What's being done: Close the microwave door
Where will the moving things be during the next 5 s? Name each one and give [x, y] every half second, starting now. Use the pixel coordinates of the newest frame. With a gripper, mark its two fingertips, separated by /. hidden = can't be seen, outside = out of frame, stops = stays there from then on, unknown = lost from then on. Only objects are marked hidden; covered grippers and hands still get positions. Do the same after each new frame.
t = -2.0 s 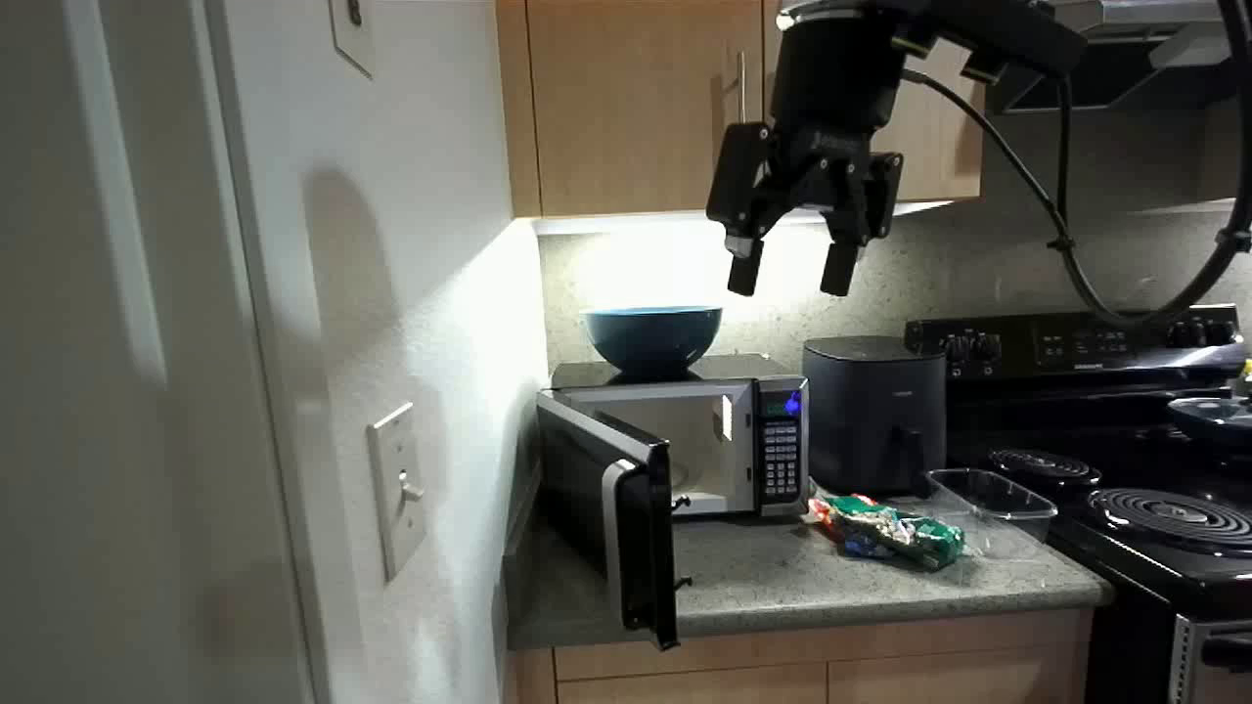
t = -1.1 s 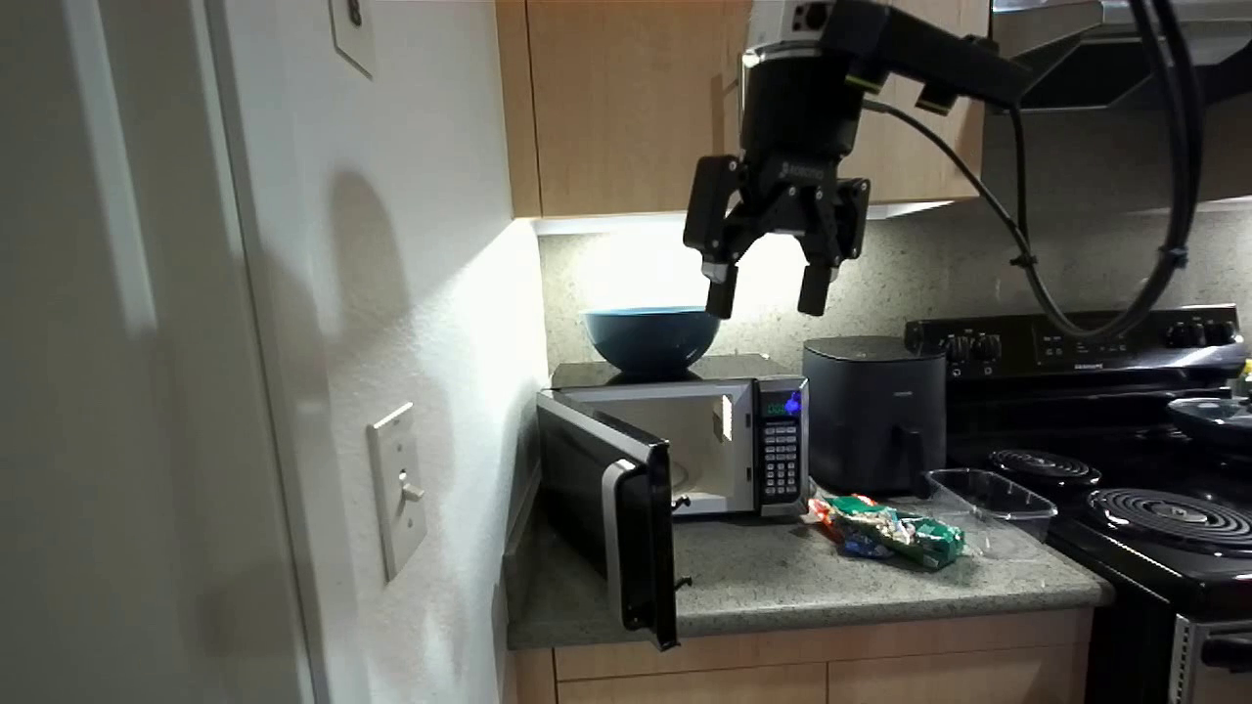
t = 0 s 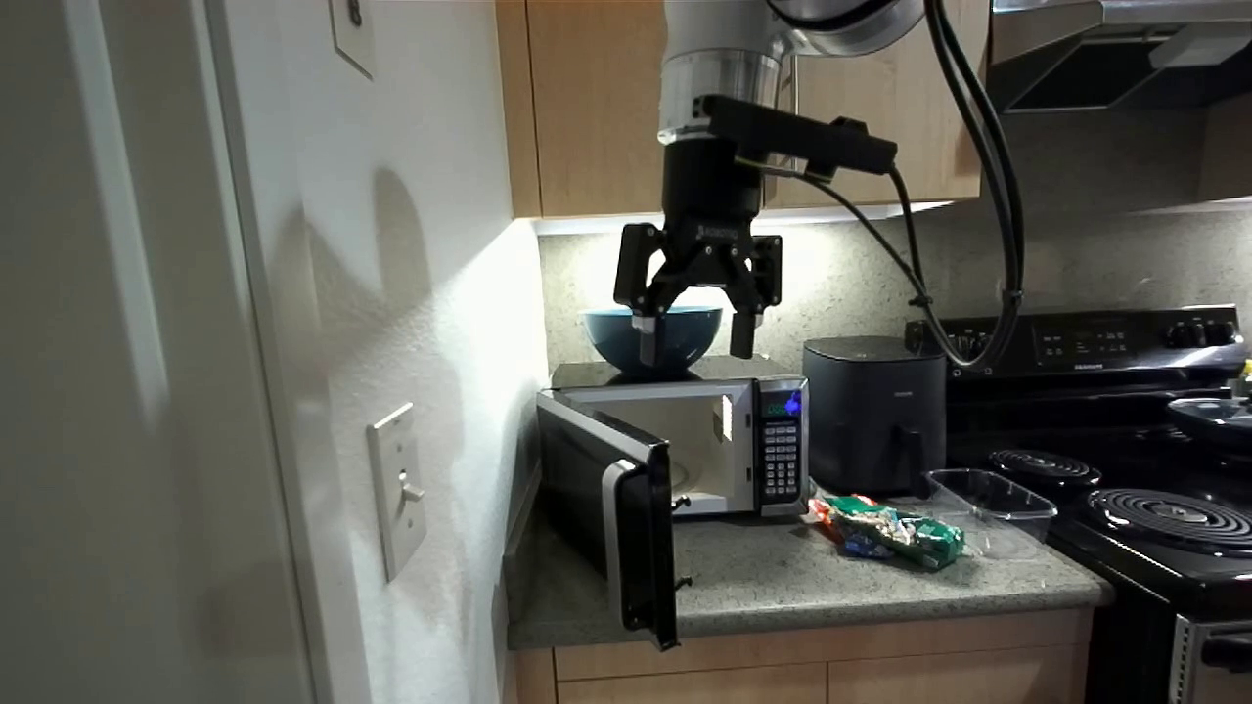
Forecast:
black and silver microwave door: [601, 501] [601, 501] [601, 501] [605, 500] [618, 499] [629, 497] [633, 495] [632, 495] [632, 495] [638, 490] [646, 483]
gripper: [738, 356]/[655, 363] [670, 392]/[595, 408] [621, 427]/[551, 448] [613, 447]/[547, 468] [651, 438]/[589, 457] [696, 407]/[636, 427] [672, 394]/[604, 407] [613, 431]/[536, 439] [667, 484]/[600, 501] [714, 472]/[655, 496] [739, 428]/[682, 455]

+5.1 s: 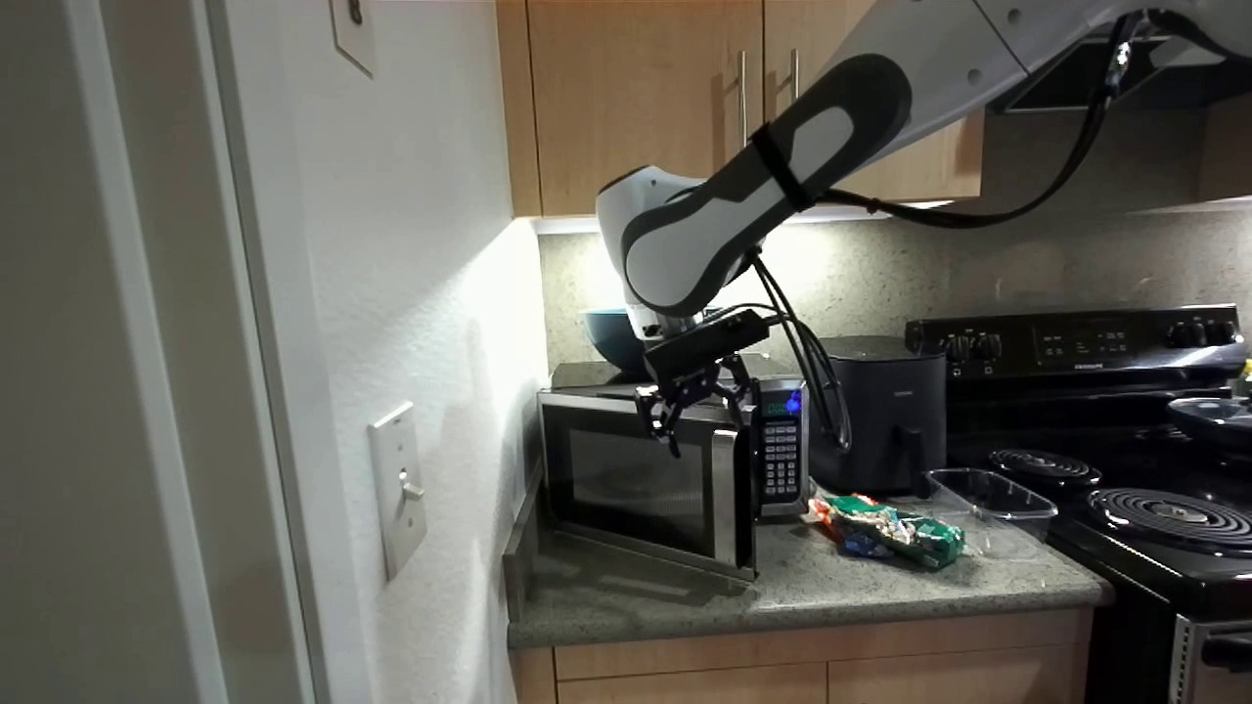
black and silver microwave door: [648, 481] [649, 479] [650, 472] [652, 463] stops
gripper: [737, 425]/[680, 452] [721, 427]/[667, 457] [724, 412]/[681, 447] [752, 407]/[711, 441] [780, 407]/[743, 439] [784, 389]/[748, 420] [784, 385]/[751, 413] [782, 383]/[753, 409] [781, 382]/[753, 407] [777, 383]/[749, 410] [709, 396]/[671, 421]

